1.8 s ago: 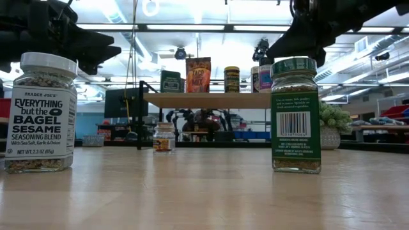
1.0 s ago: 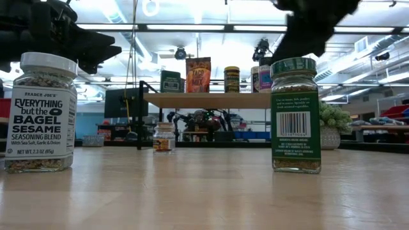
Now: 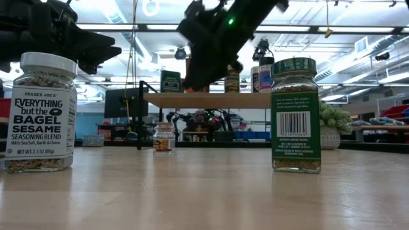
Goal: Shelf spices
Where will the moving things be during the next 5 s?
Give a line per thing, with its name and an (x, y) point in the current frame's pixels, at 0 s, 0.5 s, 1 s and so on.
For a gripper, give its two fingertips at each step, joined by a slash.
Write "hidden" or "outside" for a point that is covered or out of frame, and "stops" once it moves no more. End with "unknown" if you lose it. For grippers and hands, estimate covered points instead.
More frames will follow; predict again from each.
small glass jar with orange label: (164, 138) (164, 138) (164, 138) (164, 138) (161, 136) (156, 137) (153, 138) (153, 138) stops
robot's right gripper: (185, 88)/(194, 90) (160, 117)/(172, 120) (155, 127)/(171, 129) (157, 131)/(172, 133) (160, 131)/(170, 132) (160, 123)/(169, 124) (150, 117)/(164, 122) (146, 112)/(164, 116) (144, 113)/(161, 117) (138, 130)/(155, 132) (142, 132)/(156, 134)

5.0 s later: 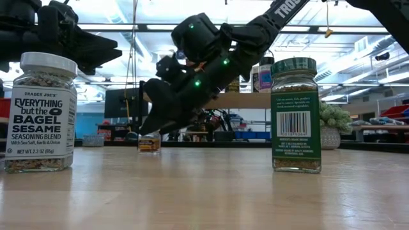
small glass jar with orange label: (150, 138) (151, 136) (154, 104) (168, 79) (174, 80) stops
robot's right gripper: (142, 132)/(156, 134) (145, 132)/(154, 132) (148, 92)/(158, 96) (161, 65)/(169, 69) (170, 76)/(176, 78) (169, 75)/(176, 78) (166, 71)/(175, 75) (168, 41)/(176, 46) (208, 58)/(208, 57) (201, 81)/(201, 81) (197, 86)/(197, 86)

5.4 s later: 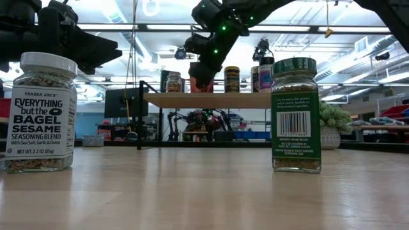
robot's right gripper: (197, 86)/(197, 86) (196, 87)/(196, 87) (209, 57)/(209, 57) (259, 43)/(259, 43) (230, 26)/(230, 27) (226, 24)/(226, 24) (225, 26)/(225, 26) (225, 25)/(225, 26) (222, 29)/(222, 29) (183, 39)/(187, 49) (91, 57)/(106, 80)

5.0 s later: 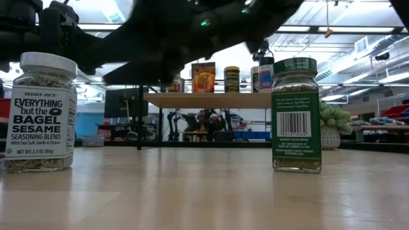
white bagel seasoning jar: (43, 113) (35, 113) (35, 113) (43, 109) (65, 98) (137, 33) (206, 46) (209, 58) (211, 69) (212, 75) (212, 75)
robot's left gripper: (122, 54)/(118, 46) (123, 54)/(119, 47) (123, 52)/(119, 45) (123, 52)/(119, 45) (123, 52)/(119, 45) (123, 52)/(119, 45) (123, 51)/(119, 43) (123, 49)/(119, 41) (122, 46)/(119, 38) stops
robot's right gripper: (91, 57)/(106, 80) (40, 65)/(66, 91) (34, 84)/(58, 104) (35, 91)/(50, 103) (63, 76)/(74, 89) (134, 20)/(137, 33) (202, 37)/(206, 44) (210, 65)/(214, 70) (208, 64)/(213, 70) (213, 47)/(217, 53) (235, 48)/(236, 48)

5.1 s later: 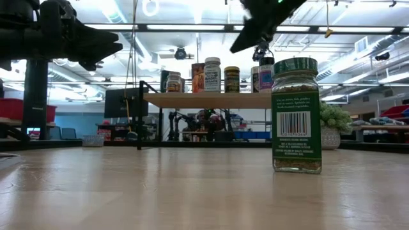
green oregano jar: (296, 116) (296, 116) (296, 116) (296, 116) (296, 116) (296, 116) (296, 116) (296, 116) (291, 116) (261, 118) (261, 118)
robot's right gripper: (230, 52)/(231, 52) (204, 78)/(204, 78) (211, 85)/(211, 85) (214, 88)/(214, 88) (214, 78)/(214, 78) (261, 55)/(261, 55) (321, 59)/(321, 60) (338, 117)/(338, 117) (325, 142)/(325, 142) (274, 139)/(274, 139) (298, 134)/(298, 134)

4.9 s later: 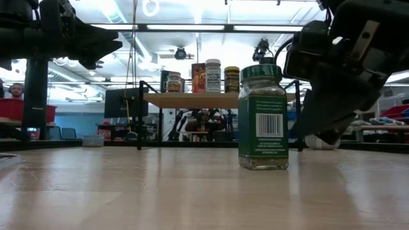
green oregano jar: (263, 118) (255, 118) (254, 118) (239, 120) (232, 121) (225, 122) (221, 122) stops
robot's left gripper: (122, 44)/(118, 35) (120, 32)/(116, 22) (125, 43)/(121, 31) (141, 52)/(136, 41) (150, 65)/(146, 54) (159, 66)/(156, 55) (161, 65)/(157, 54) (160, 67)/(156, 56) (159, 72)/(156, 62) stops
robot's right gripper: (296, 134)/(296, 134) (284, 123)/(284, 123) (291, 122)/(291, 122) (266, 131)/(266, 131) (257, 114)/(257, 114) (250, 117)/(250, 117) (239, 114)/(239, 114) (254, 124)/(254, 124) (262, 95)/(264, 102) (251, 86)/(250, 100) (224, 92)/(222, 103)

